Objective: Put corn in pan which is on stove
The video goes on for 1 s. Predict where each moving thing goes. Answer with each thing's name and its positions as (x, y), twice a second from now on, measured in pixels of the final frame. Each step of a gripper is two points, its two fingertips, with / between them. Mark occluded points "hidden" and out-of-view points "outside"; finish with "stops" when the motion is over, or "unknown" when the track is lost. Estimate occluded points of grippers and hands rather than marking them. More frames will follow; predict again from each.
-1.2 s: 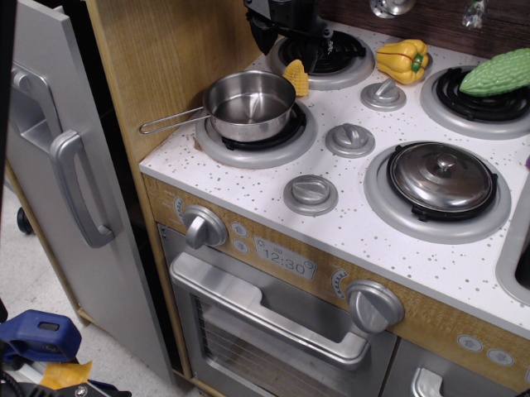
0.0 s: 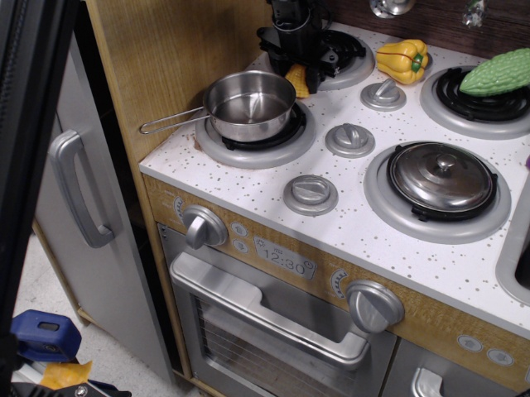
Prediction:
yellow toy corn: (296, 79) (283, 63) (286, 41)
black robot gripper: (279, 79)/(313, 93) (268, 63)/(301, 77) (272, 40)/(299, 60)

